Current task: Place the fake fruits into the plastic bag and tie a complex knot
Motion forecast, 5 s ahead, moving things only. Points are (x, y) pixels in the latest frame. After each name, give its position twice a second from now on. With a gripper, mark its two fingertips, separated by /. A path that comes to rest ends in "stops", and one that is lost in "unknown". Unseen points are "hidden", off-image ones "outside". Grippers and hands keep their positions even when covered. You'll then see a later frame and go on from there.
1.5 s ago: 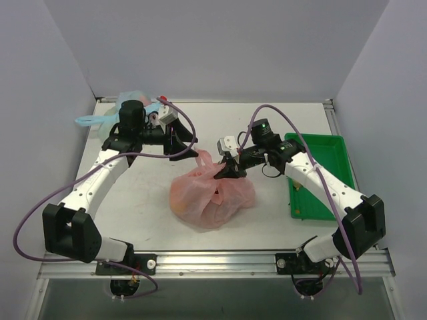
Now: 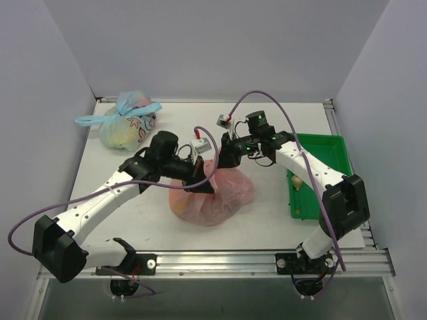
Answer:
pink plastic bag of fruit: (211, 194) (213, 191) (215, 188) (216, 188) (217, 188) (212, 189) (204, 185) stops
robot's left gripper: (214, 191)/(214, 191) (209, 186)/(209, 186) (216, 174)/(216, 174) (220, 176)/(220, 176) (220, 173)/(220, 173) (222, 177)/(222, 177) (218, 167)/(218, 167) (217, 165)/(217, 165) (217, 166)/(217, 166) (219, 166)/(219, 166) (217, 160)/(217, 160)
robot's right gripper: (212, 167)/(212, 167) (214, 170)/(214, 170) (210, 165)/(210, 165) (210, 175)/(217, 169) (231, 172)/(236, 170) (207, 184)/(213, 181) (198, 182)/(203, 178) (224, 168)/(229, 162) (215, 160)/(219, 157) (200, 172)/(205, 169) (201, 167)/(207, 165)

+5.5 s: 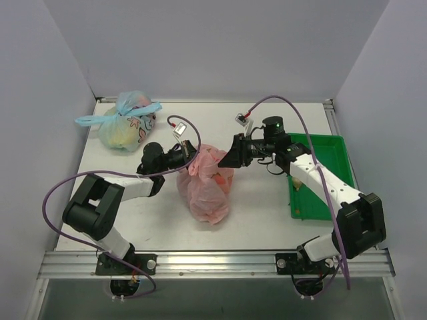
robot's left gripper: (216, 162)/(216, 162) (221, 166)/(221, 166) (222, 166)/(222, 166) (224, 169)/(224, 169) (222, 166)/(222, 166) (221, 169)/(221, 169) (223, 171)/(223, 171) stops
robot's right gripper: (218, 165)/(220, 164) (202, 176)/(202, 176) (218, 166)/(220, 163) (214, 172)/(222, 169) (197, 161)/(202, 160) (216, 169)/(222, 167) (225, 165)/(228, 166) (222, 165)/(224, 166) (222, 168)/(222, 168) (223, 170)/(223, 170) (222, 171)/(224, 172)

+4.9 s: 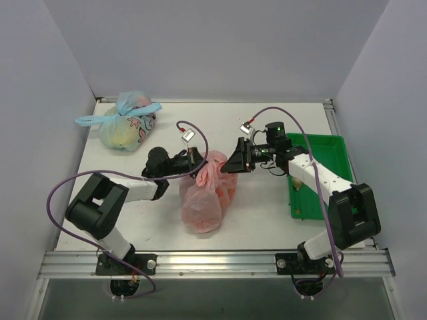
robot's left gripper: (222, 172)/(222, 172) (222, 172)/(222, 173) (193, 160)/(195, 162) (179, 174)/(185, 184) (191, 182)/(200, 197) (201, 180)/(209, 196) (199, 187)/(207, 204) (199, 179)/(199, 179) (186, 178)/(186, 178) (176, 178)/(176, 178) (160, 179)/(161, 180)
robot's right gripper: (222, 170)/(224, 172) (222, 171)/(222, 171) (223, 166)/(223, 166) (226, 172)/(226, 172) (227, 175)/(227, 175) (224, 177)/(224, 177) (224, 176)/(224, 176) (225, 178)/(225, 178) (242, 171)/(242, 171) (256, 175)/(256, 175) (267, 179)/(267, 179)

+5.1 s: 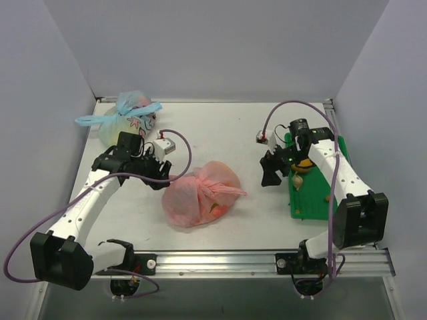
pink plastic bag of fruit: (201, 195) (201, 195) (200, 197) (201, 196) (201, 195) (198, 177) (199, 165) (200, 154) (202, 179) (202, 183) (202, 165)
robot's left gripper: (160, 176)/(170, 185) (155, 161)/(170, 176) (150, 166)/(159, 187) (160, 159)/(165, 180) (174, 176)/(174, 176) (159, 162)/(159, 163) (164, 175)/(164, 175) (162, 147)/(162, 147) (156, 174)/(161, 180) (181, 159)/(191, 177) (198, 173)/(198, 173)
robot's right gripper: (262, 185)/(267, 174) (242, 202)/(242, 180) (234, 190)/(234, 188) (234, 191)/(234, 191) (236, 188)/(236, 188) (243, 164)/(243, 164) (248, 174)/(248, 174) (251, 149)/(251, 149) (255, 175)/(257, 171) (258, 170)/(270, 158) (275, 157)/(292, 151)

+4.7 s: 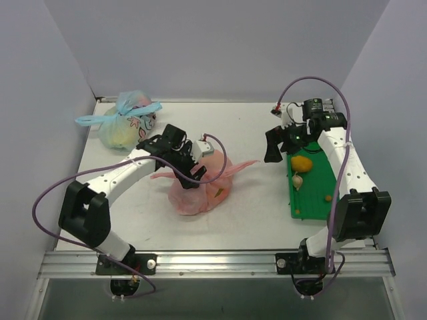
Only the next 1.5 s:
pink plastic bag of fruit: (202, 183) (202, 153) (202, 133) (202, 132)
robot's left gripper: (189, 170)/(198, 187) (197, 144)/(197, 144) (182, 124)/(199, 133) (157, 169)/(176, 177)
robot's right gripper: (265, 161)/(280, 152) (276, 158)/(293, 153) (271, 154)/(286, 152) (247, 192)/(262, 184)

